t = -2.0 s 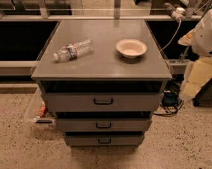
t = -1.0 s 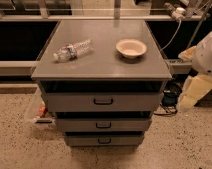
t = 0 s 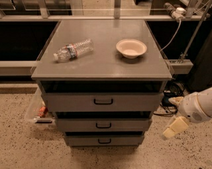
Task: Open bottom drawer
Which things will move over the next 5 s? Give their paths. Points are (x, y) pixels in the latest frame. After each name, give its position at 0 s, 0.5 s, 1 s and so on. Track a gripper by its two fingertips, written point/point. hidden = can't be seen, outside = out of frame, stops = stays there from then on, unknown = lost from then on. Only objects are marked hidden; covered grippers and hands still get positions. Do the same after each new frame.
white gripper with yellow fingers: (169, 100)/(163, 138) (170, 108)/(162, 144) (171, 124)/(155, 153) (170, 128)/(152, 153) (168, 131)/(150, 153) (166, 136)/(146, 154) (162, 141)/(143, 158) (153, 142)/(140, 160) (147, 145)/(139, 157) (142, 146)/(139, 152) (138, 144)/(136, 149)

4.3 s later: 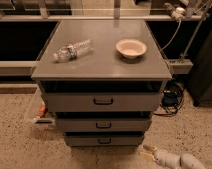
white gripper with yellow fingers: (143, 146)/(140, 153) (140, 145)/(137, 150) (136, 143)/(134, 147) (133, 141)/(131, 143) (131, 139)/(130, 141) (132, 135)/(128, 140) (142, 131)/(125, 145) (142, 131)/(124, 147) (138, 131)/(121, 148) (132, 130)/(118, 148) (128, 130)/(116, 149)

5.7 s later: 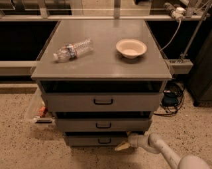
gray drawer with black handle: (104, 139) (104, 139) (104, 139) (104, 139) (104, 140) (104, 140) (104, 141) (104, 142) (104, 143) stops
white gripper with yellow fingers: (128, 130)/(115, 150) (127, 130)/(116, 151) (127, 130)/(117, 152) (125, 131)/(115, 152) (124, 131)/(114, 153) (122, 132)/(114, 155) (120, 133)/(115, 157) (121, 135)/(118, 159) (123, 138)/(120, 160) (123, 140)/(121, 162) (122, 141)/(121, 164)

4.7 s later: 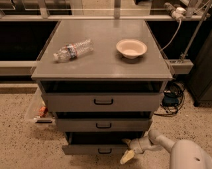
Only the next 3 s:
gray drawer with black handle: (104, 144) (104, 145) (104, 147) (104, 149) (104, 151) (104, 153) (104, 153)
white gripper with yellow fingers: (122, 140)/(121, 163) (122, 142)/(121, 165) (122, 144)/(122, 167) (122, 147)/(122, 168) (122, 150)/(124, 168) (124, 151)/(126, 168) (128, 148)/(128, 168)

